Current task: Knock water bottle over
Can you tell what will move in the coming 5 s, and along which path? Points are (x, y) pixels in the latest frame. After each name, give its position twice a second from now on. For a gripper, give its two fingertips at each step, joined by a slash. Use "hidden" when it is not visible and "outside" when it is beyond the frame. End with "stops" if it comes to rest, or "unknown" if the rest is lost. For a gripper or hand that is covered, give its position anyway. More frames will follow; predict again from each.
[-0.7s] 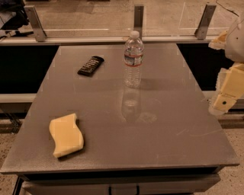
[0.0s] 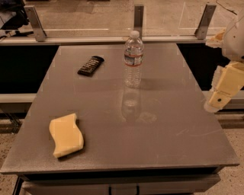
robot gripper with yellow fingers: (208, 108)/(207, 44) (191, 93)/(199, 36) (177, 84)/(190, 32) (166, 79)/(182, 32) (155, 73)/(173, 32) (150, 73)/(171, 35) (146, 72)/(167, 35) (142, 71)/(164, 36) (136, 71)/(157, 38) (127, 70)/(147, 42) (124, 66)/(139, 47)

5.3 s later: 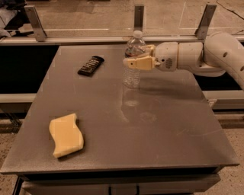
clear plastic water bottle: (134, 62) (138, 52) (141, 46) (140, 55) (140, 58) (135, 72) (132, 88) (132, 100) (132, 108) (129, 103) (128, 102)
robot gripper with yellow fingers: (124, 62)/(135, 50) (128, 55)/(135, 42) (131, 53)/(132, 40) (131, 63)/(129, 49) (132, 67)/(128, 53) (131, 83)/(128, 67) (130, 102)/(127, 84) (130, 116)/(127, 97) (130, 122)/(127, 104) (130, 129)/(125, 94) (131, 129)/(125, 89)

